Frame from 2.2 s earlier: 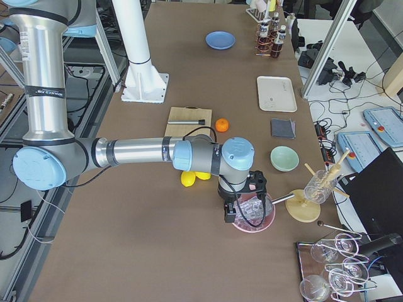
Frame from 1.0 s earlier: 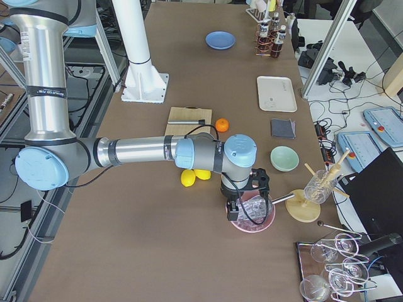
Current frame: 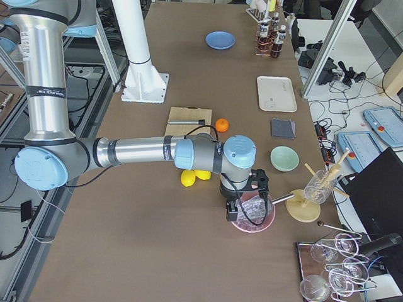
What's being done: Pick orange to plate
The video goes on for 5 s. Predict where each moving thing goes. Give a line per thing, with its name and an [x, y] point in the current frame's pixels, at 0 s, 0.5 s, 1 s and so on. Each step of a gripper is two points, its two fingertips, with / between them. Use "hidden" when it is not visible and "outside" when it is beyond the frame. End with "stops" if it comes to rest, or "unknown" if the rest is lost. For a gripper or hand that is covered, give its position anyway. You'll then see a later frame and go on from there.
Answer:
robot's left gripper: outside outside outside outside outside outside outside [243, 1]/[238, 6] [239, 13]/[235, 17] [231, 27]/[228, 29] [226, 31]/[223, 34]
robot's right gripper: [227, 194]/[229, 217] [228, 193]/[230, 216] [228, 193]/[230, 216] [228, 192]/[230, 216] [228, 193]/[230, 216] [228, 193]/[230, 216] [229, 189]/[231, 212] [234, 174]/[236, 195] [238, 157]/[239, 177] [240, 144]/[240, 163] [241, 137]/[242, 155]

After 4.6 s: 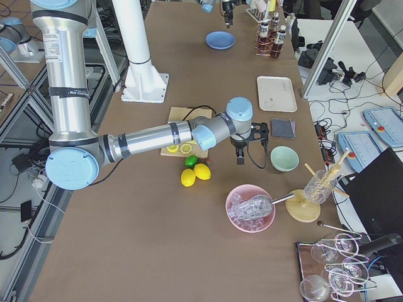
blue plate: [220, 40] [220, 40] [220, 40] [220, 38] [220, 37] [220, 44] [219, 58] [218, 71] [213, 81] [210, 87] [210, 87]
robot's left gripper: [229, 28]/[226, 31] [225, 32]/[222, 35] [222, 36]/[220, 38] [218, 36]/[218, 36] [220, 31]/[220, 31] [225, 41]/[225, 41] [223, 56]/[223, 56] [213, 70]/[213, 70] [210, 74]/[210, 74] [210, 72]/[210, 75] [215, 66]/[216, 70]
robot's right gripper: [240, 142]/[241, 160] [242, 137]/[242, 154] [243, 135]/[243, 152] [243, 133]/[244, 151] [243, 129]/[244, 146] [243, 118]/[242, 134] [241, 114]/[239, 128] [235, 115]/[234, 128] [231, 114]/[230, 127] [229, 113]/[229, 126] [226, 113]/[226, 126]

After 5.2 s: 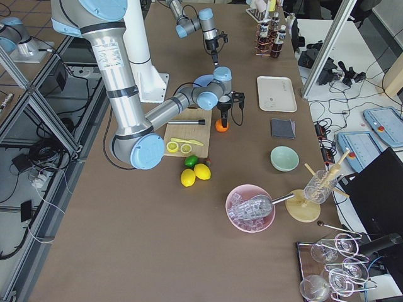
orange: [222, 125] [222, 125] [222, 125] [220, 110] [219, 95] [212, 87] [209, 85] [210, 86] [210, 86] [210, 86] hidden
robot's left gripper: [216, 66]/[216, 69] [216, 65]/[217, 69] [216, 65]/[216, 69] [220, 61]/[219, 65] [231, 49]/[229, 53] [237, 38]/[235, 43] [237, 36]/[235, 41] [237, 34]/[235, 40] [236, 32]/[234, 37] [235, 28]/[233, 33] [234, 11]/[229, 17]
robot's right gripper: [225, 114]/[225, 127] [223, 118]/[223, 130] [222, 120]/[222, 130] [224, 108]/[224, 117] [220, 90]/[219, 99] [210, 82]/[209, 90] [209, 82]/[208, 90] [210, 83]/[209, 90] [210, 81]/[209, 90] [214, 74]/[212, 84] [224, 76]/[222, 87]

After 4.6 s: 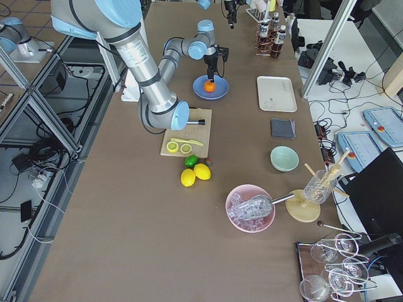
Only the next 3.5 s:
robot's left gripper: [234, 25]/[232, 30] [234, 6]/[230, 12] outside outside outside stops
robot's right gripper: [215, 73]/[212, 82] [226, 79]/[225, 91] [234, 109]/[235, 124] [238, 164]/[243, 184] [224, 197]/[226, 222] [219, 202]/[219, 228] [219, 201]/[220, 227] [220, 199]/[221, 225]

